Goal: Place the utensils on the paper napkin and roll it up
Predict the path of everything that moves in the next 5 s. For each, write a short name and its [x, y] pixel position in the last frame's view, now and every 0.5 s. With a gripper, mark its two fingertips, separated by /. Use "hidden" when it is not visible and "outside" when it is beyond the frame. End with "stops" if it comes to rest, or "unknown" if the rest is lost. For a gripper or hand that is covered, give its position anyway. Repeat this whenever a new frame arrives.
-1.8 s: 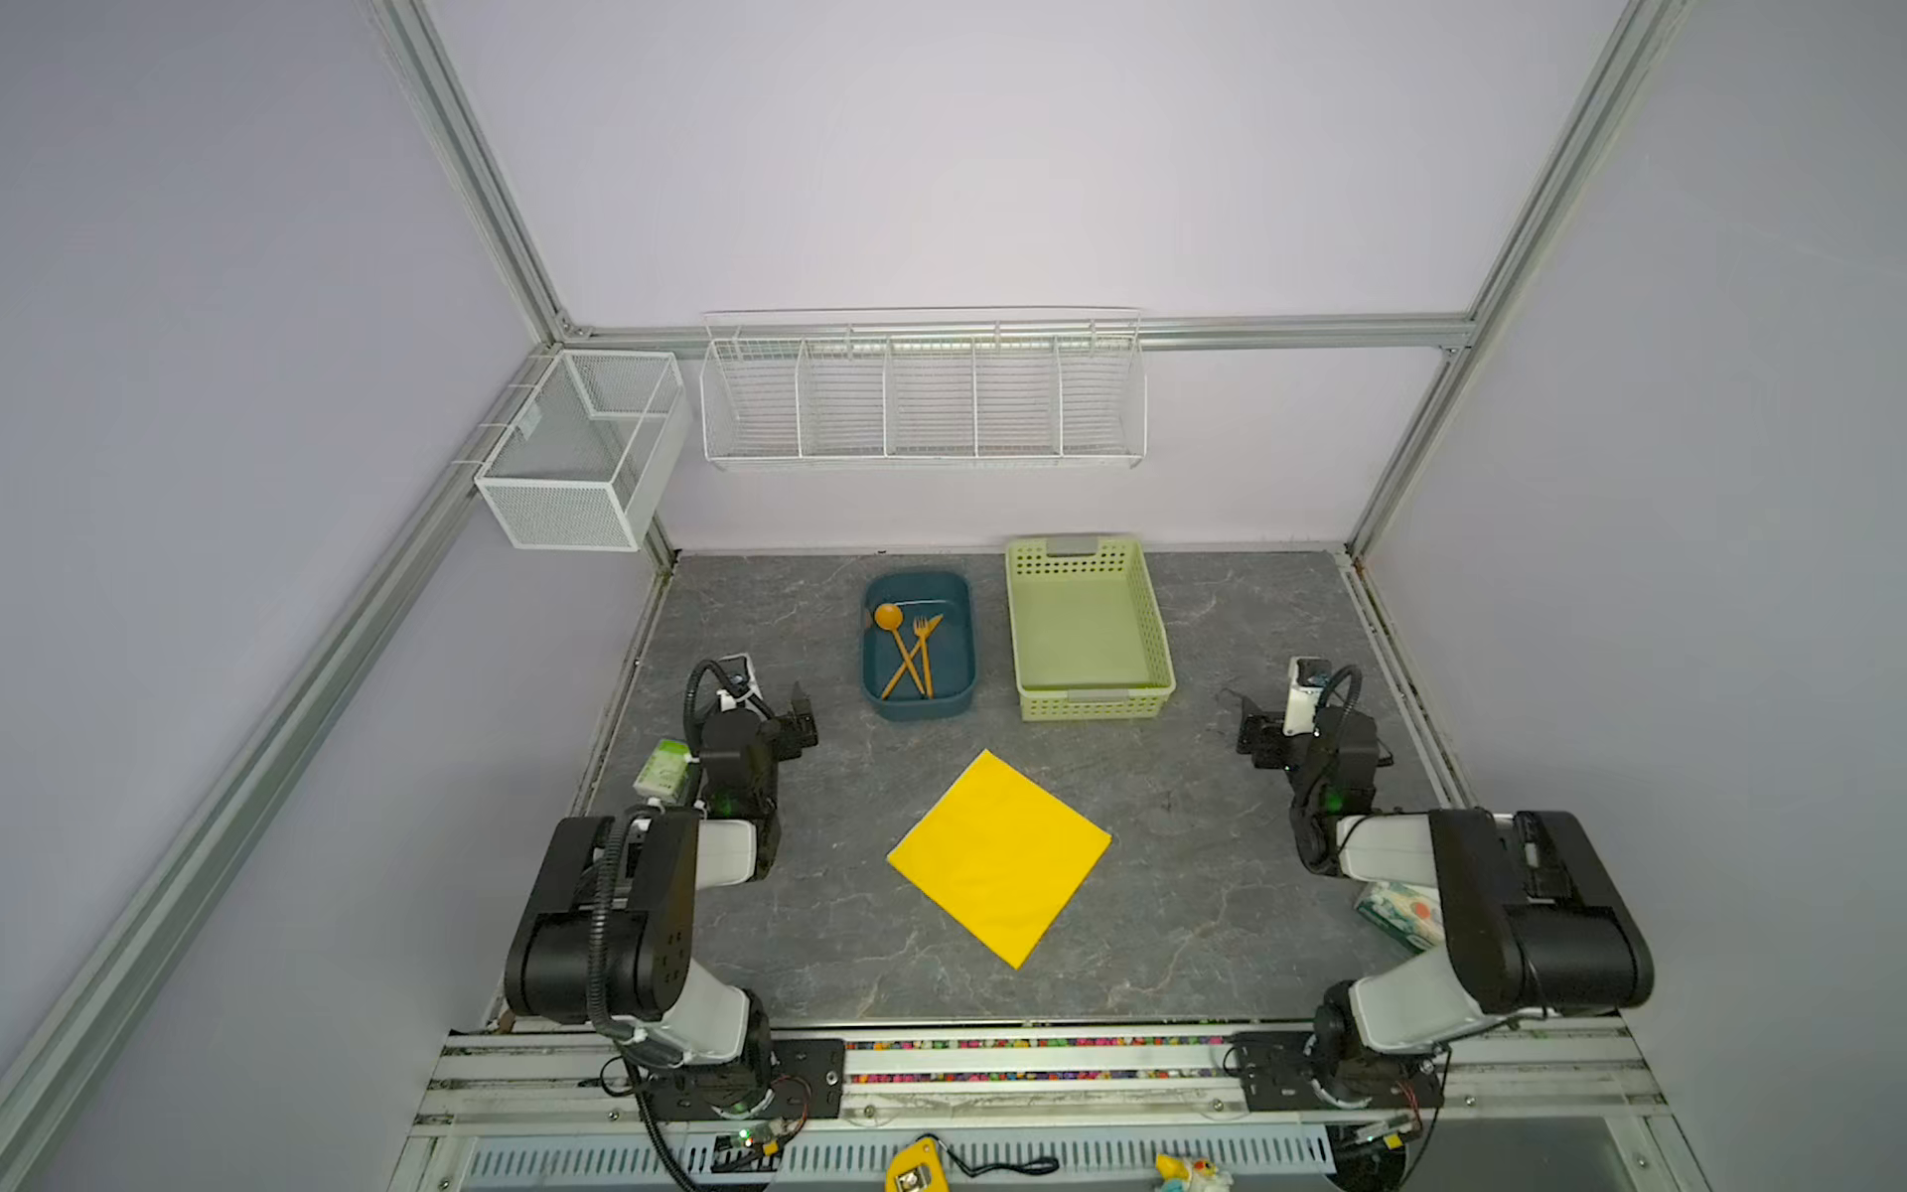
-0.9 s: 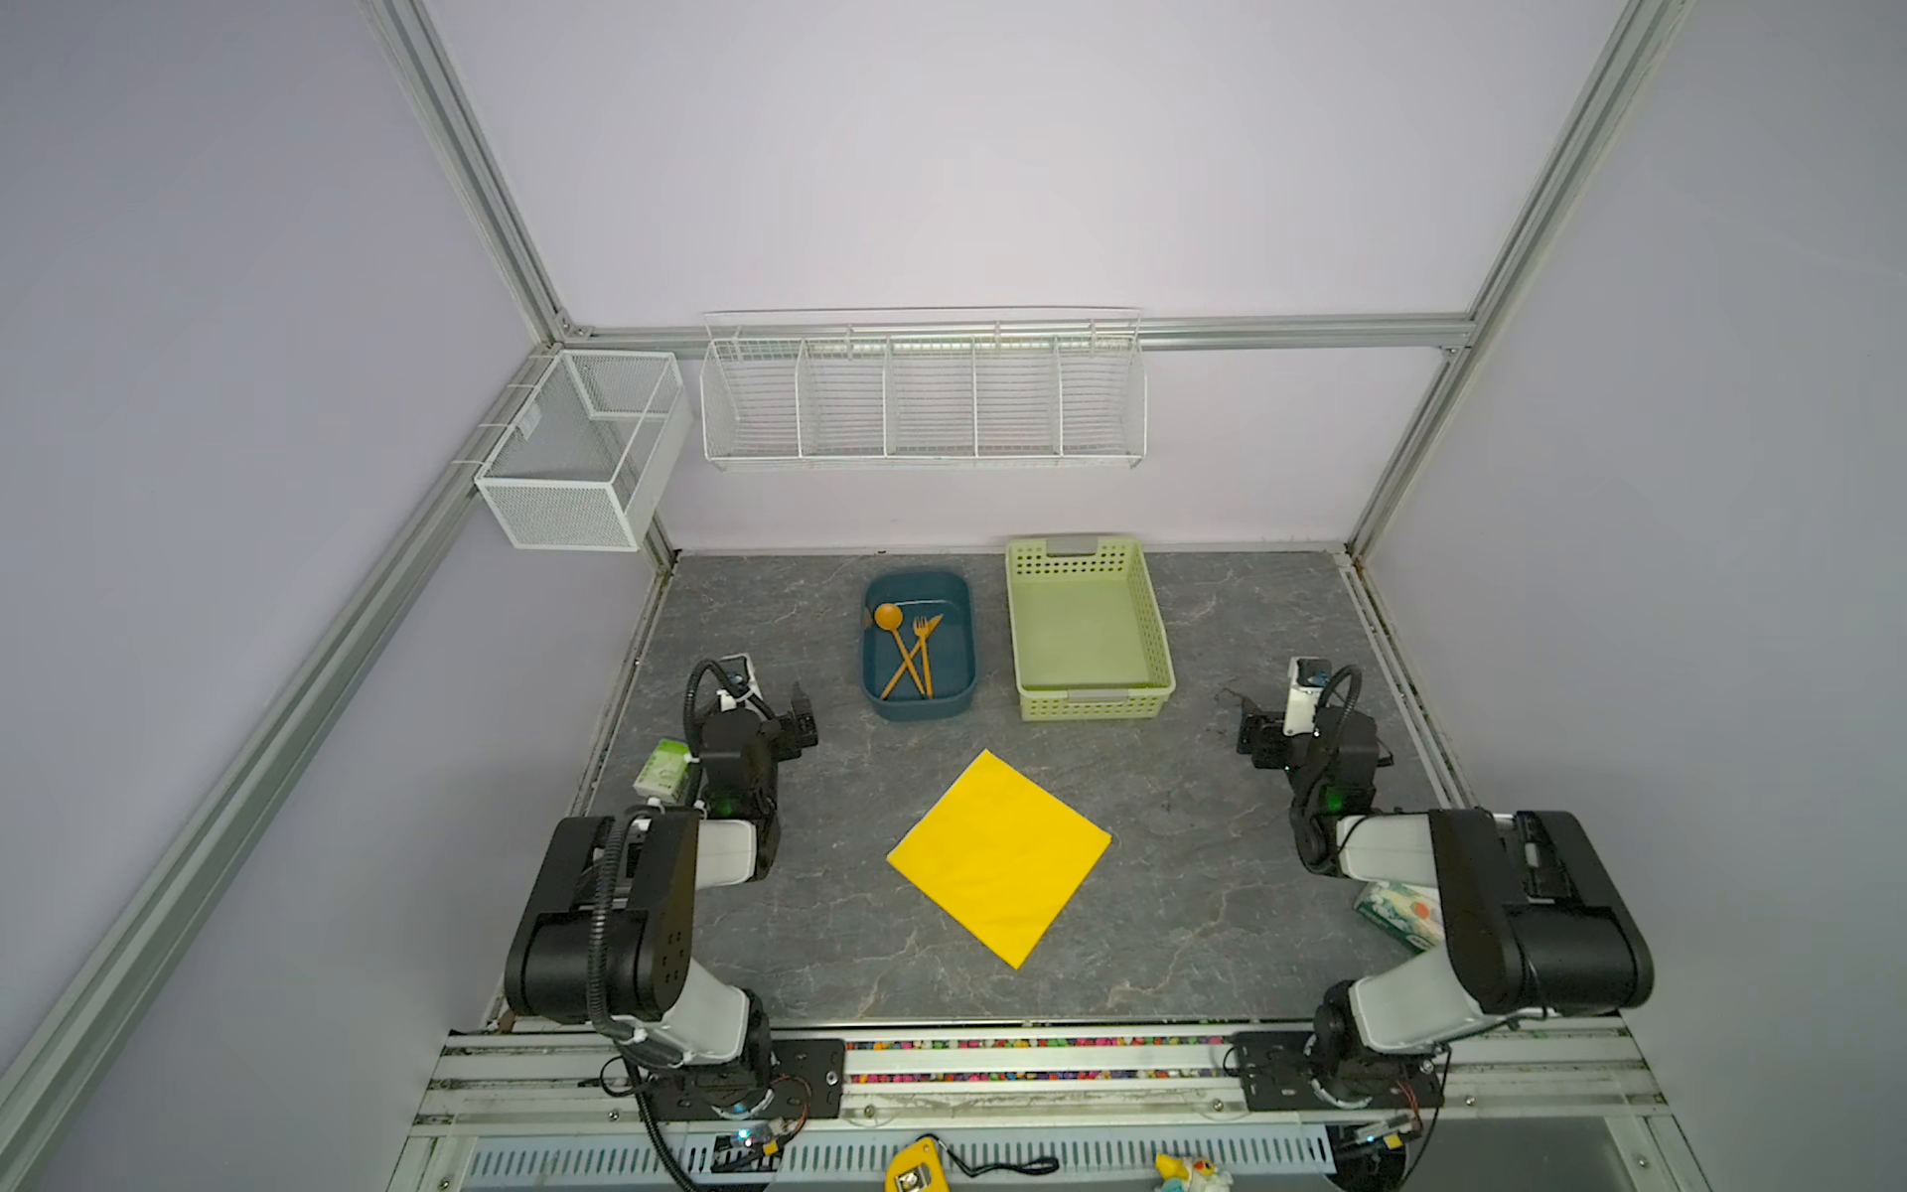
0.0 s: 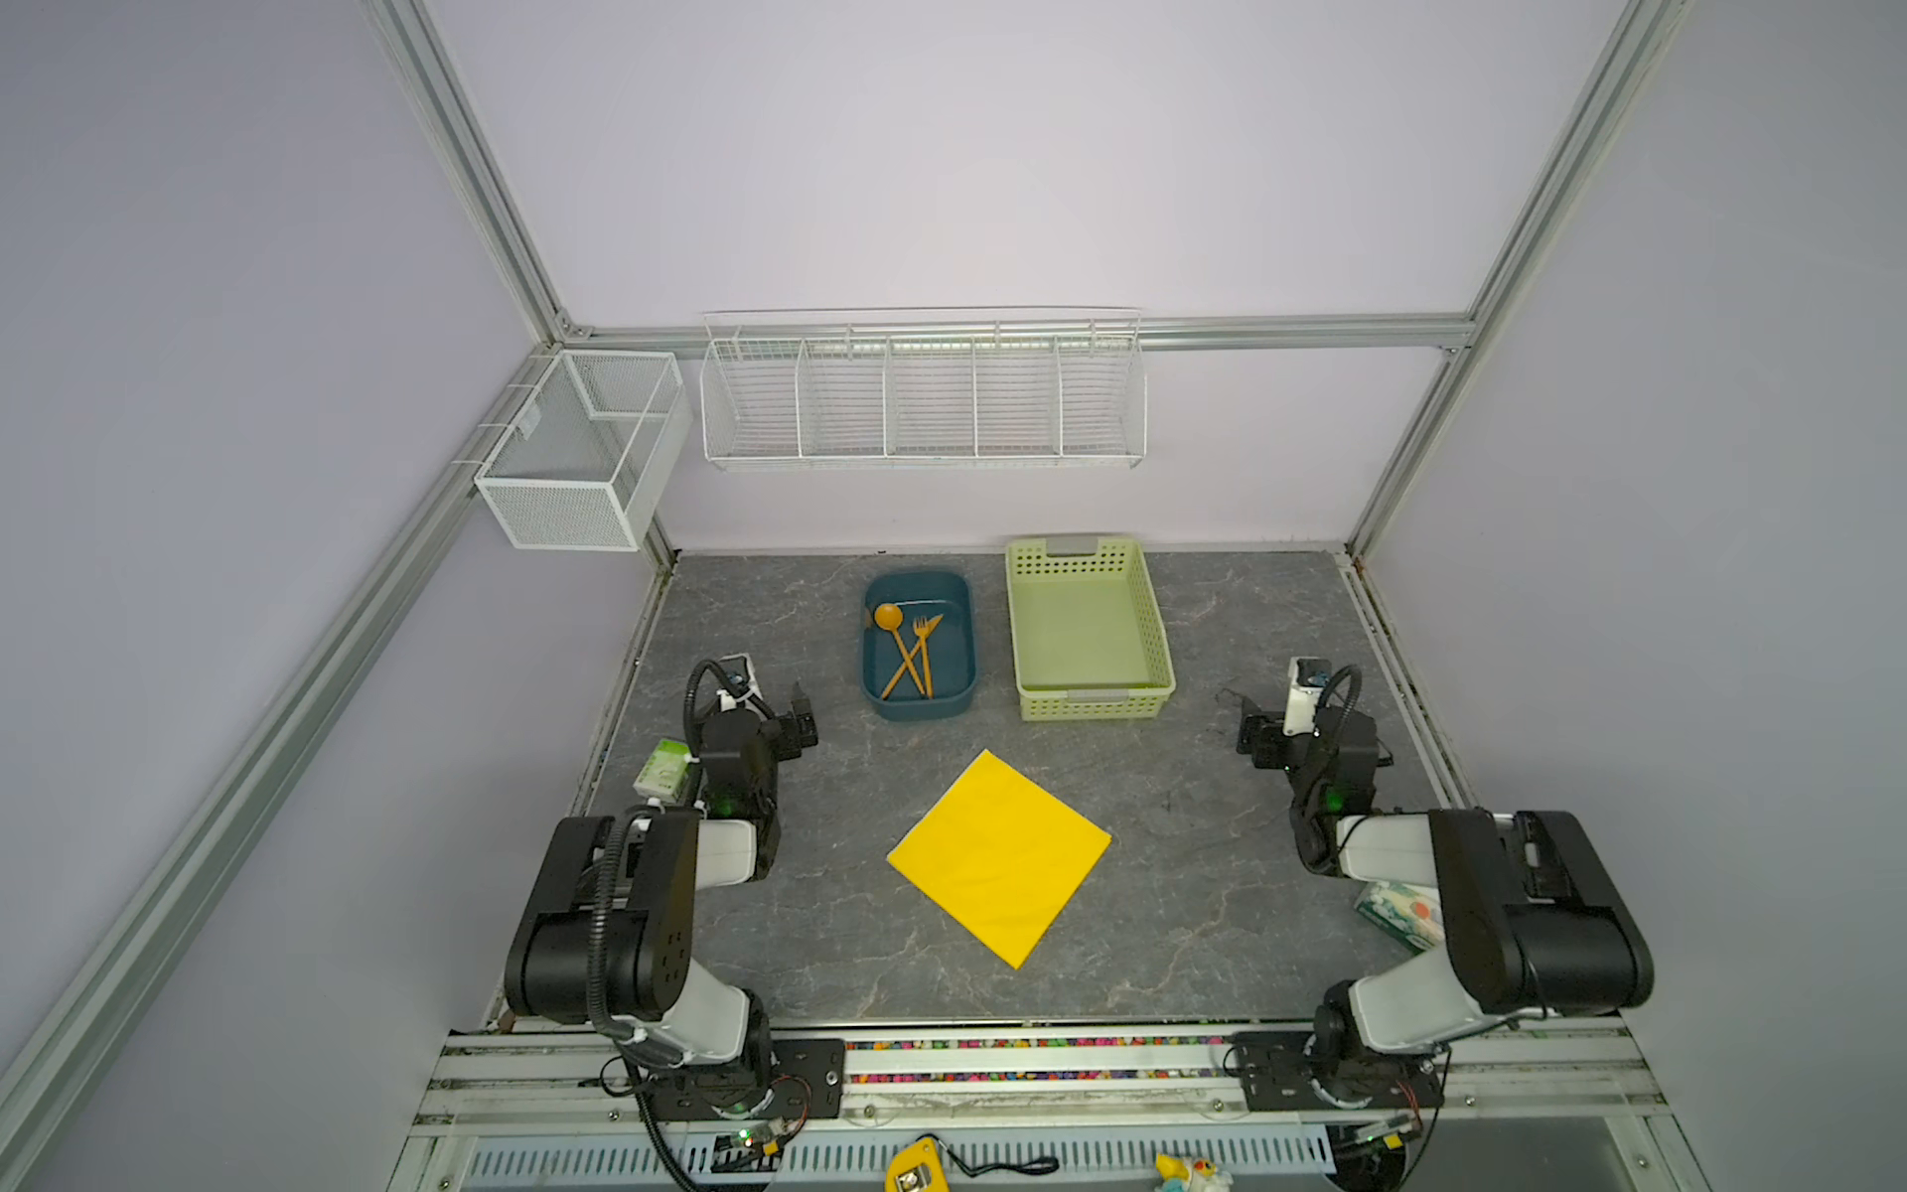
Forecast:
left gripper: [799, 688]/[799, 715] [810, 670]/[814, 700] [831, 605]/[834, 635] [863, 608]/[872, 630] [888, 613]/[903, 625] [888, 622]/[906, 624] [888, 629]/[907, 627] stops
right gripper: [1243, 697]/[1243, 727] [1243, 679]/[1243, 709] [1210, 644]/[1210, 673] [1187, 649]/[1193, 677] [1166, 653]/[1179, 679] stops

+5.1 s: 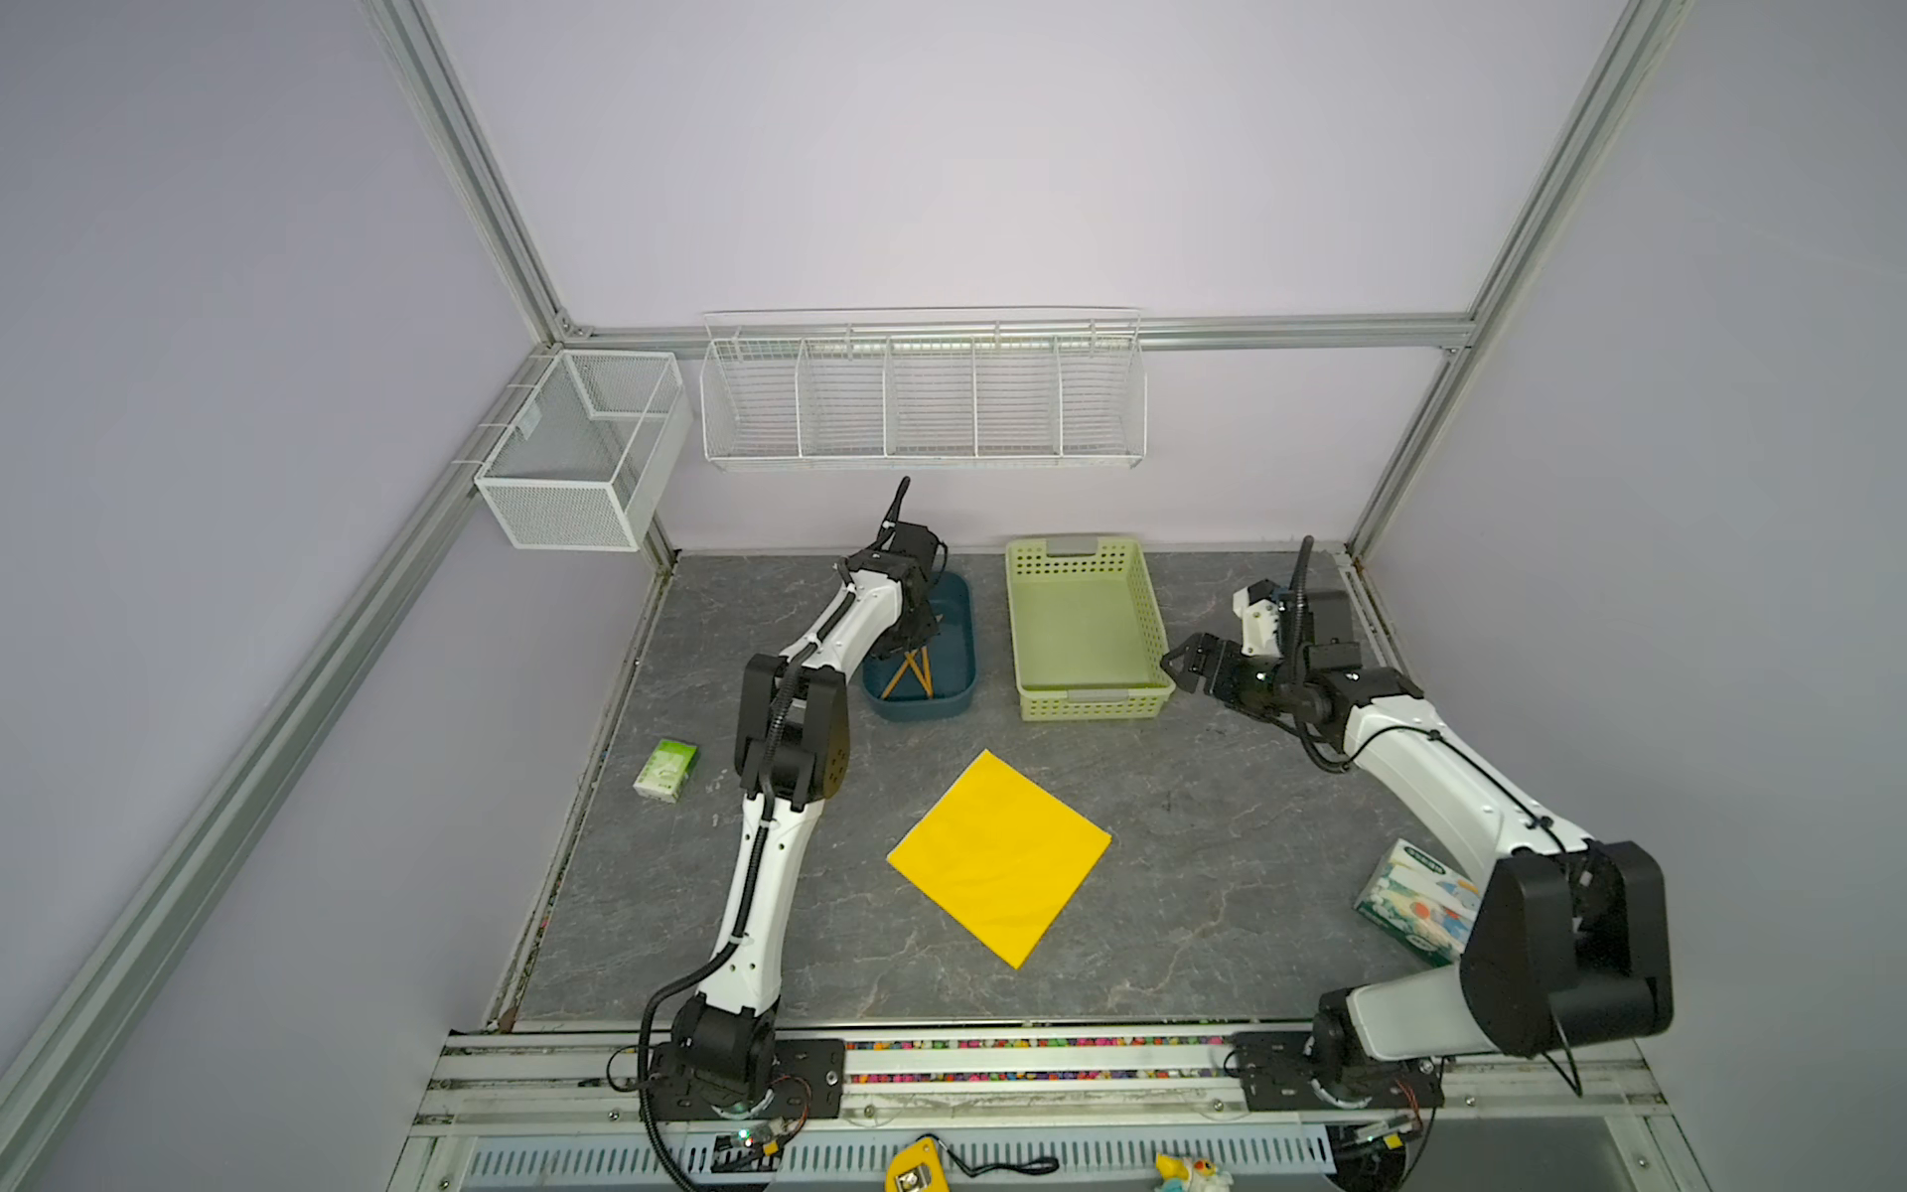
orange plastic spoon: [900, 647] [900, 647] [905, 647] [914, 647] [927, 662] [962, 763] [968, 811] [971, 821] stops
left gripper: [894, 644]/[903, 641] [894, 644]/[903, 641] [900, 641]/[908, 638] [908, 635]/[917, 632] [921, 650]/[930, 650] [957, 754]/[968, 754] [962, 805]/[974, 805] [965, 815]/[976, 815] stops
right gripper: [1159, 656]/[1171, 679] [1159, 656]/[1171, 679] [1162, 656]/[1174, 679] [1168, 650]/[1180, 677] [1174, 650]/[1186, 676] [1195, 673]/[1207, 703] [1207, 688]/[1222, 718] stops

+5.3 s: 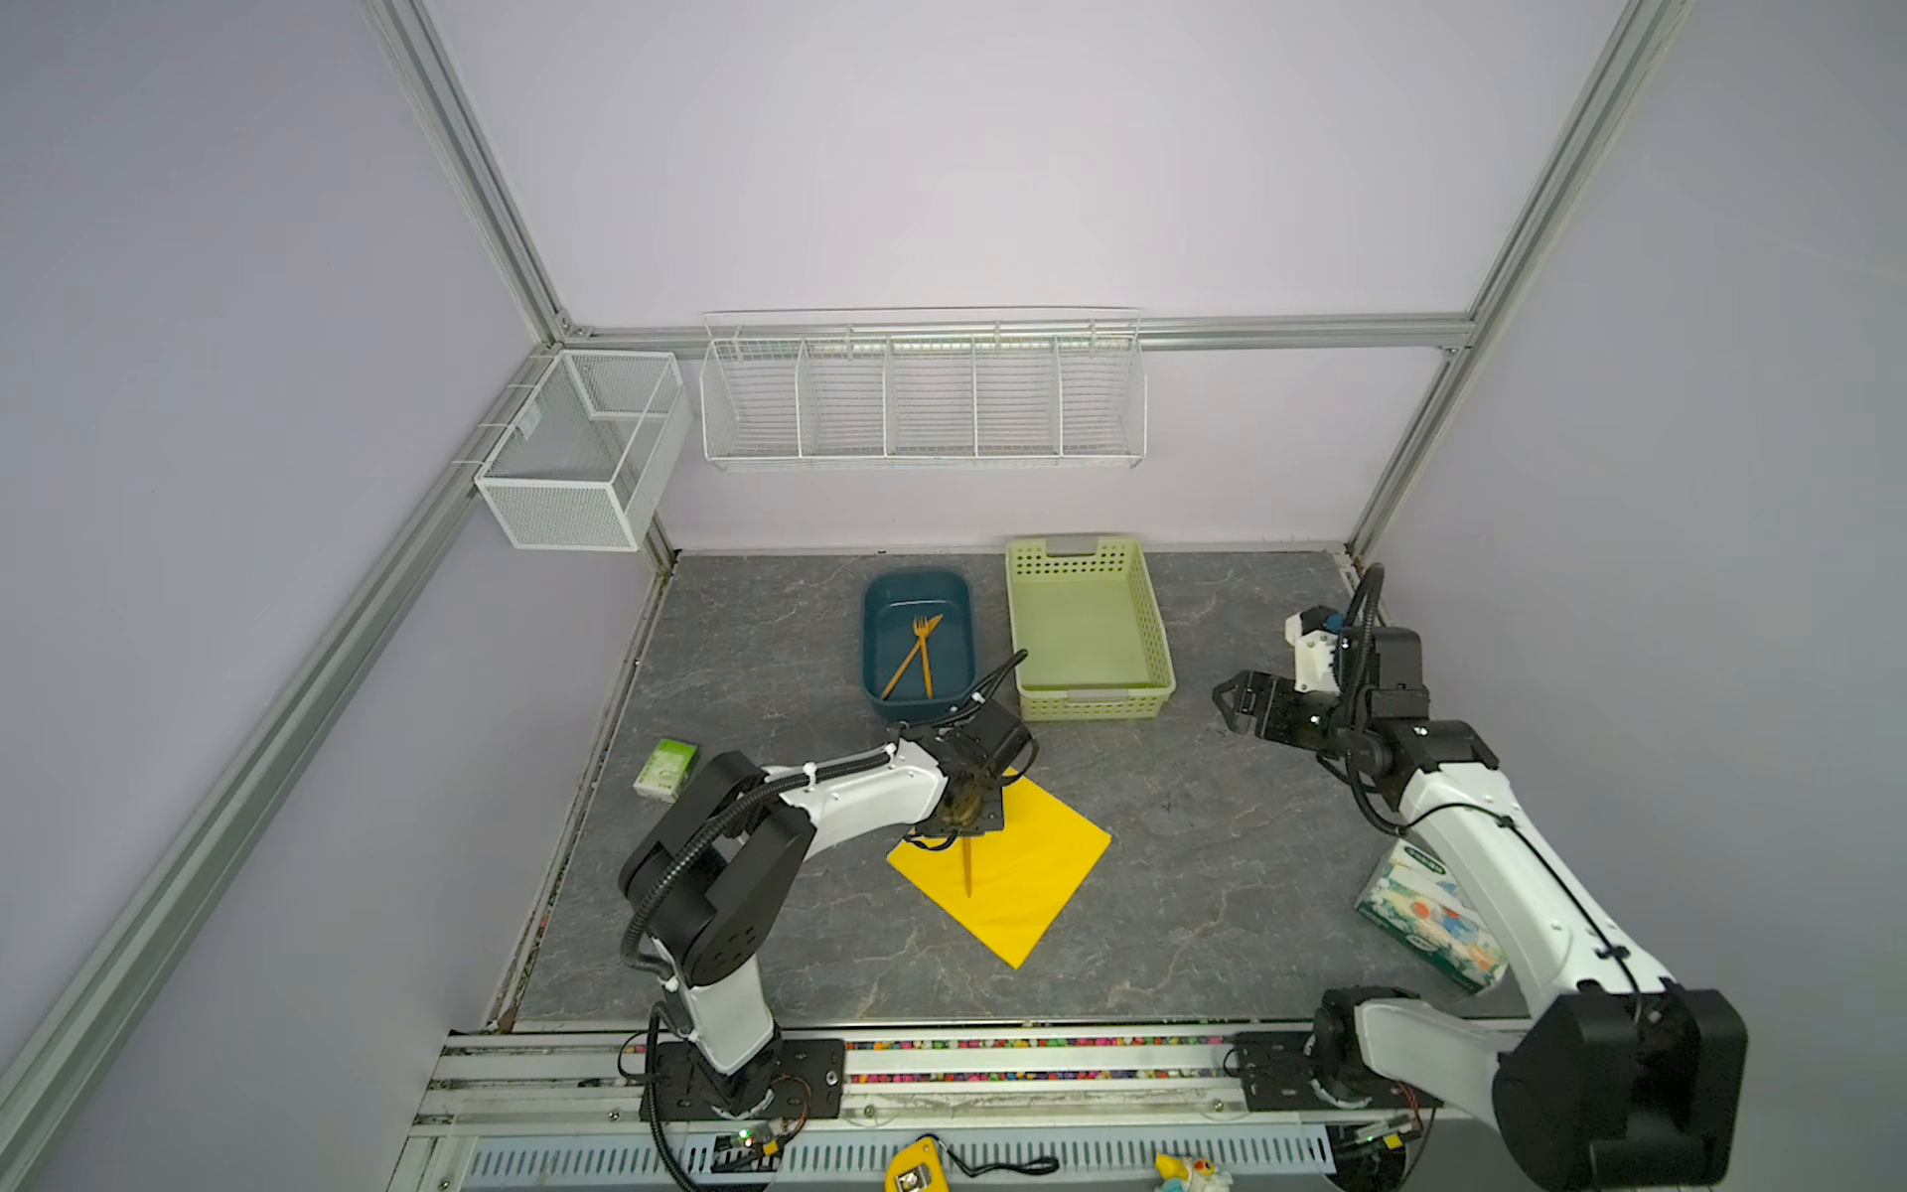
left gripper: [962, 822]/[974, 822] [962, 822]/[975, 822] [957, 822]/[981, 822] [960, 821]/[987, 821] [962, 807]/[989, 807] [957, 753]/[984, 753] [939, 681]/[965, 681] [923, 656]/[947, 656] [918, 658]/[939, 658] stops

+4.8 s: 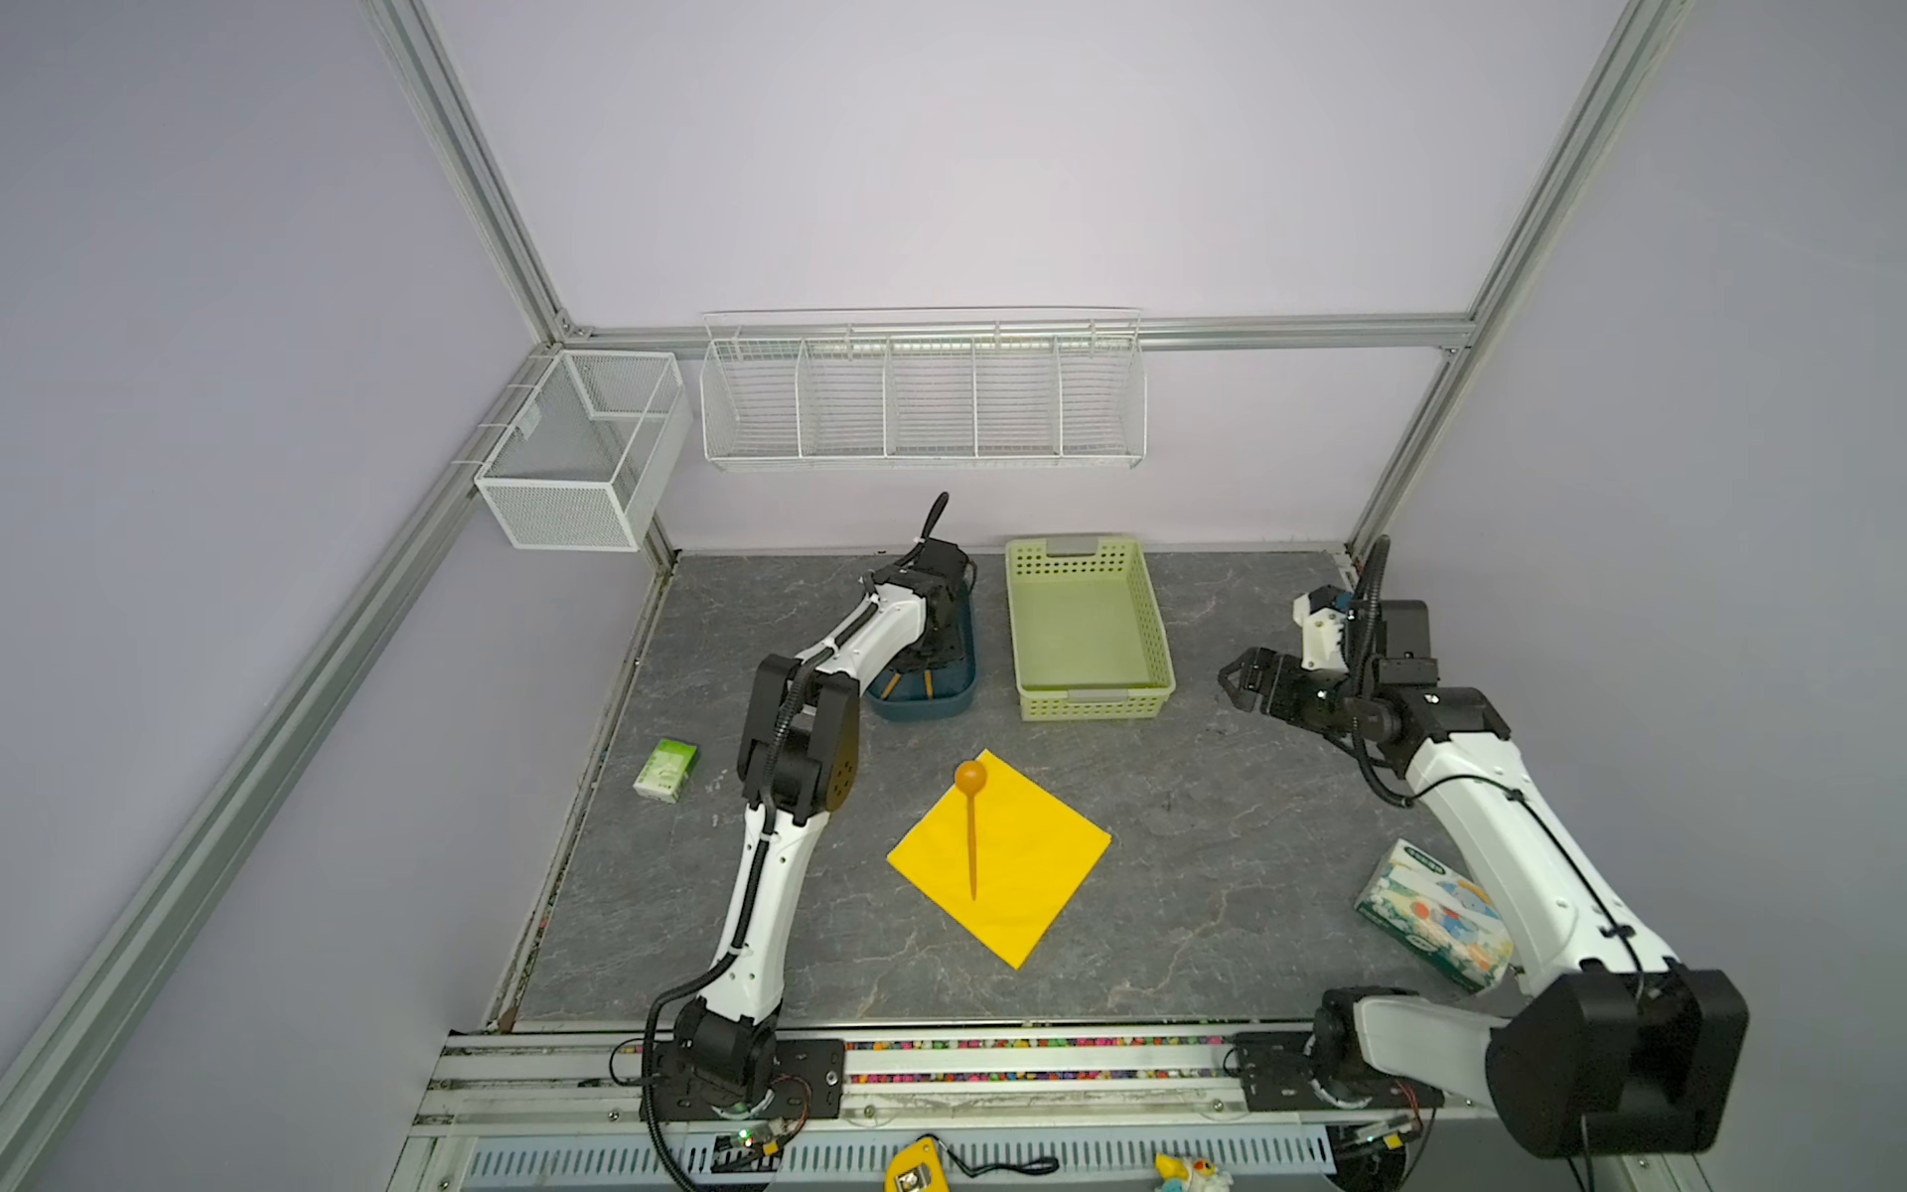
orange plastic fork: [924, 656] [924, 656] [924, 656] [928, 647] [974, 612] [1049, 607] [1092, 639] [1100, 649] stops
left gripper: [921, 659]/[930, 659] [921, 659]/[930, 659] [921, 653]/[930, 653] [925, 646]/[934, 648] [976, 615]/[978, 622] [1052, 617]/[1052, 626] [1093, 656]/[1093, 665] [1102, 665]/[1102, 673] [1102, 668]/[1102, 676] [1100, 669]/[1102, 682] [1091, 676]/[1100, 709]
right gripper: [1219, 670]/[1234, 703] [1219, 670]/[1234, 703] [1222, 670]/[1236, 703] [1228, 666]/[1243, 701] [1213, 649]/[1237, 694] [1166, 622]/[1195, 608] [1125, 638]/[1141, 604] [1103, 658]/[1113, 620] [1093, 665]/[1105, 632] [1091, 662]/[1096, 653] [1091, 662]/[1093, 653]

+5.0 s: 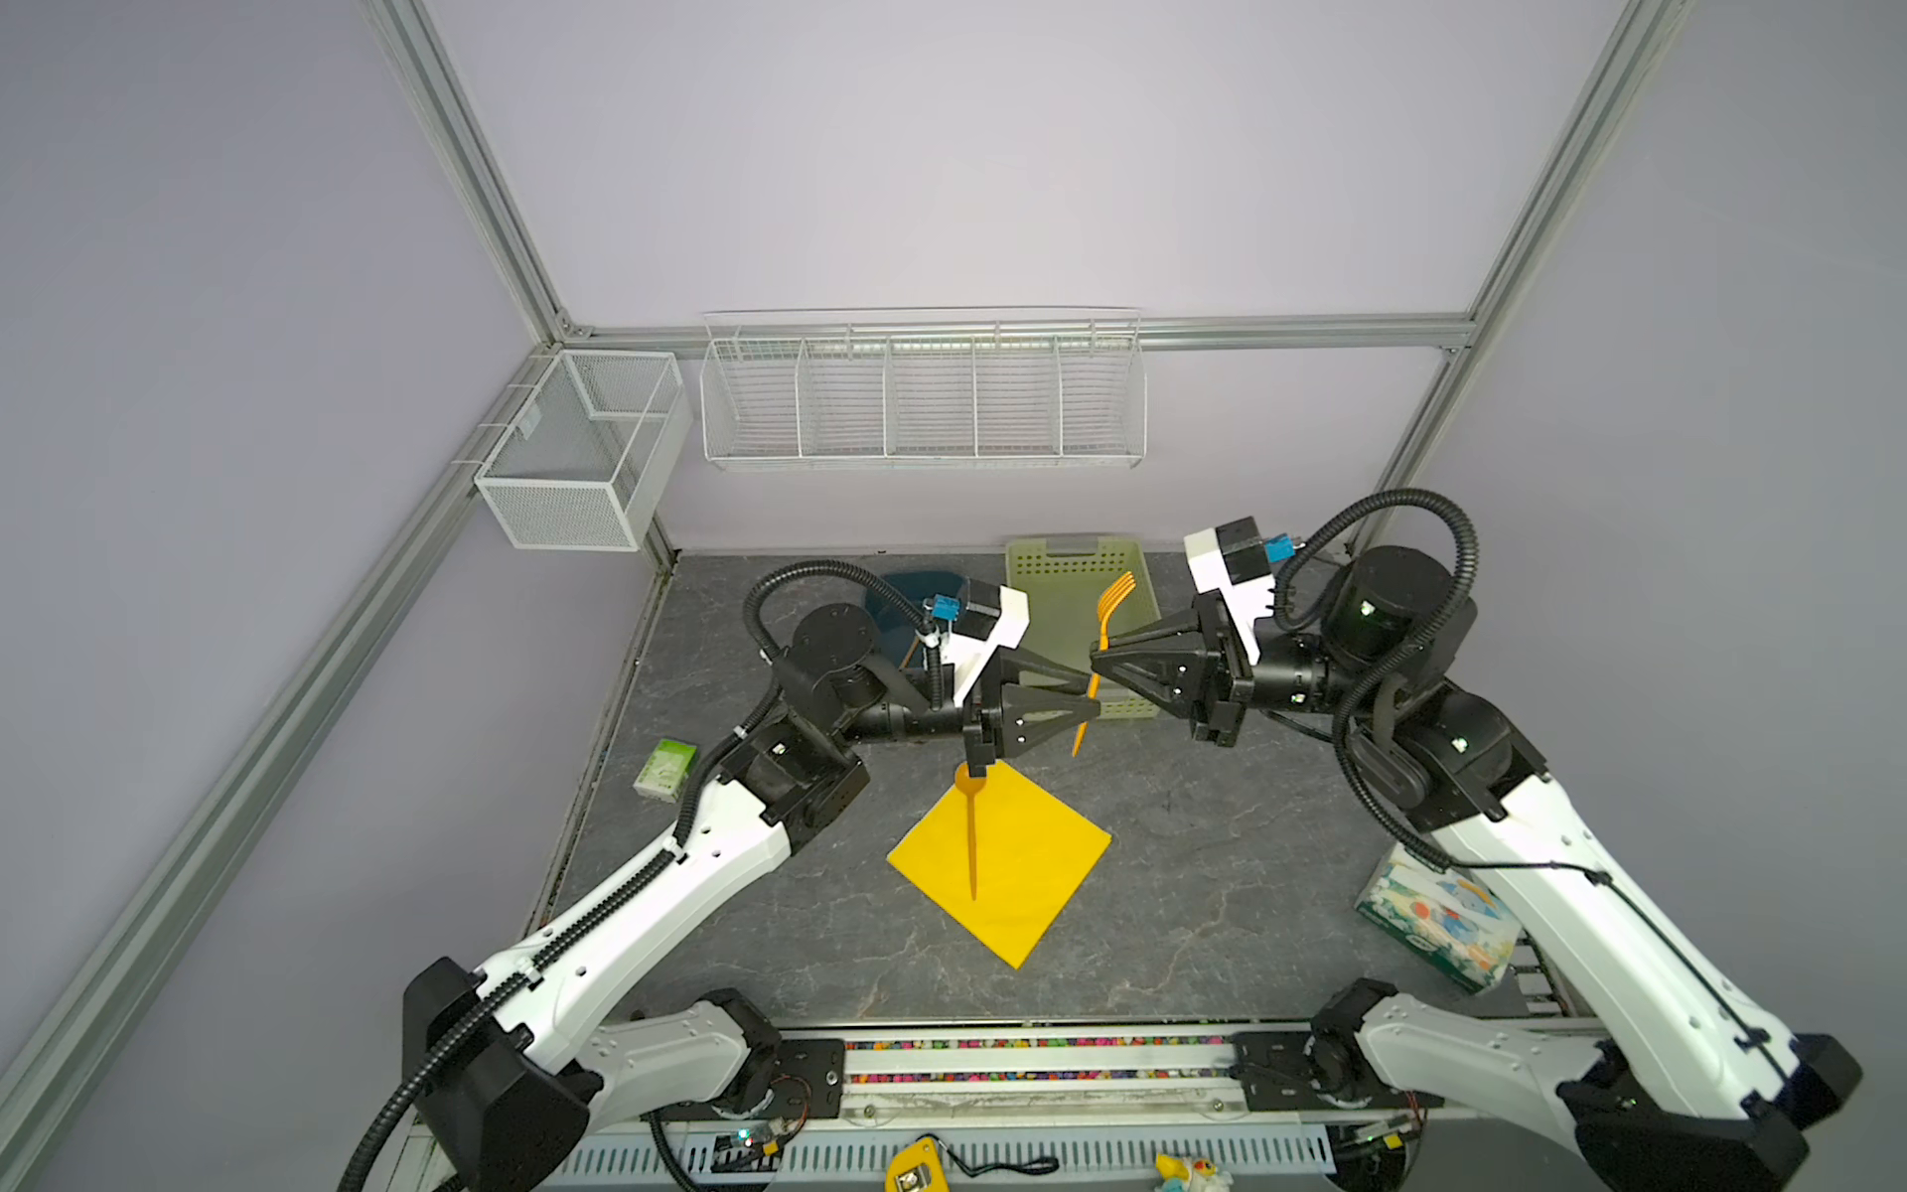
orange plastic fork: [1100, 659] [1100, 662] [1102, 647] [1103, 634] [1105, 632] [1105, 632] [1105, 629] [1101, 632] [1076, 650] [1053, 701] [1027, 780]
left gripper: [1091, 676]/[1100, 709] [1094, 702]/[1101, 720] [1105, 691]/[1107, 702] [1109, 682]/[1109, 691] [1111, 682]/[1111, 691] [1111, 682]/[1111, 691] [1111, 679]/[1111, 694] [1088, 666]/[1088, 693] [998, 644]/[983, 685] [908, 648]/[902, 684] [874, 672]/[870, 705]
right gripper: [1091, 662]/[1093, 653] [1091, 669]/[1094, 660] [1096, 673]/[1099, 663] [1098, 669]/[1101, 658] [1093, 659]/[1097, 650] [1093, 656]/[1097, 647] [1093, 653]/[1097, 644] [1090, 652]/[1093, 643] [1070, 662]/[1073, 653] [1047, 712]/[1056, 707] [1021, 784]/[1033, 783]

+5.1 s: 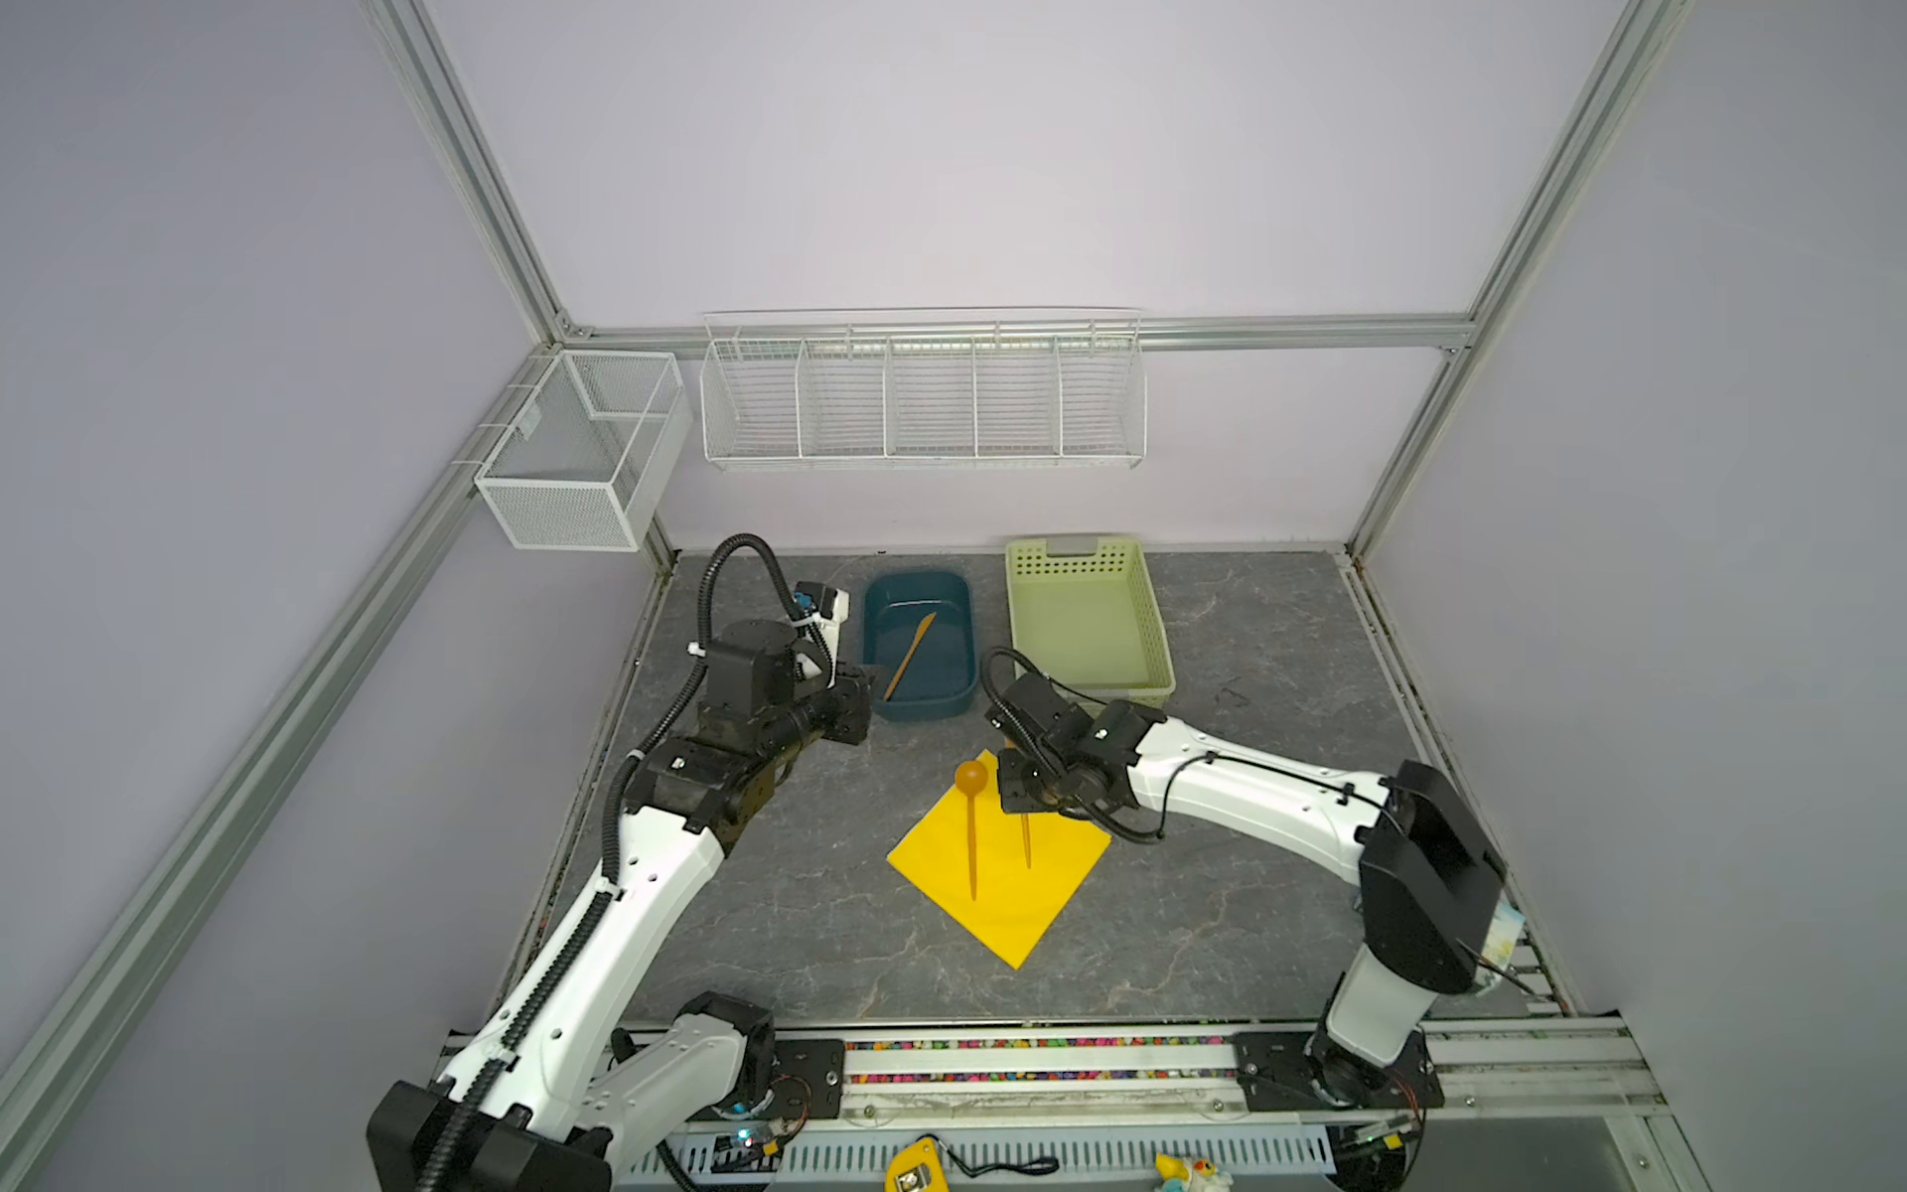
orange plastic fork: [1022, 796] [1007, 811] [1004, 823] stops
left gripper: [867, 676]/[864, 709] [863, 679]/[862, 711] [861, 679]/[861, 712] [861, 679]/[861, 712] [858, 679]/[858, 712] [858, 679]/[858, 712] [859, 677]/[859, 710] [864, 666]/[866, 699] [869, 655]/[872, 688] [894, 639]/[905, 660] [912, 629]/[930, 641]
right gripper: [1016, 799]/[1028, 799] [1001, 809]/[1013, 809] [998, 820]/[1010, 820] [995, 823]/[1007, 823] [992, 825]/[1004, 825] [988, 825]/[1002, 825] [984, 818]/[1011, 818] [1003, 793]/[1028, 797] [1021, 768]/[1045, 776] [1071, 753]/[1095, 763] [1105, 745]/[1129, 757]

